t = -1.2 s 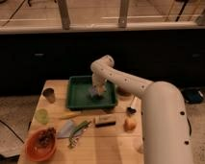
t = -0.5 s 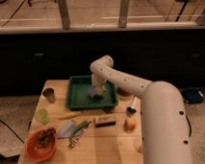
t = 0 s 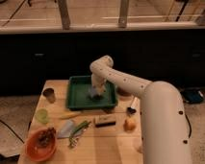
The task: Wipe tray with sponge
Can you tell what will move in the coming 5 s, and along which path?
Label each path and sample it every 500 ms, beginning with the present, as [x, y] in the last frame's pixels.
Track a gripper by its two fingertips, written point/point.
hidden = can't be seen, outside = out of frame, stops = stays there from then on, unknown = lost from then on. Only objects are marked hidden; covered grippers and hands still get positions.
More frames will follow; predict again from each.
blue sponge: [94, 93] [92, 95] [95, 99] [102, 99] [98, 99] [95, 100] [93, 100] [99, 98] [98, 96] [92, 99] [97, 100]
robot's right gripper: [97, 92]/[94, 88] [95, 94]/[91, 90] [96, 99]/[92, 95] [105, 99]/[102, 95] [102, 93]/[99, 89] [95, 95]/[91, 92] [97, 100]/[94, 97] [106, 99]/[103, 95] [100, 94]/[97, 90] [93, 97]/[89, 94] [100, 103]/[96, 99]

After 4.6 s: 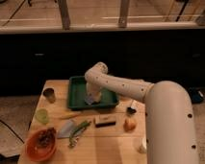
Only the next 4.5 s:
blue sponge: [91, 100] [99, 100] [101, 97] [94, 97] [97, 100] [102, 98] [99, 96] [96, 95] stops
robot's right gripper: [93, 99]/[89, 96] [102, 102]/[99, 98] [104, 96]/[101, 92] [96, 96]/[92, 93] [99, 100]/[95, 97] [105, 97]/[101, 93] [102, 95]/[98, 91] [98, 94]/[94, 91] stops

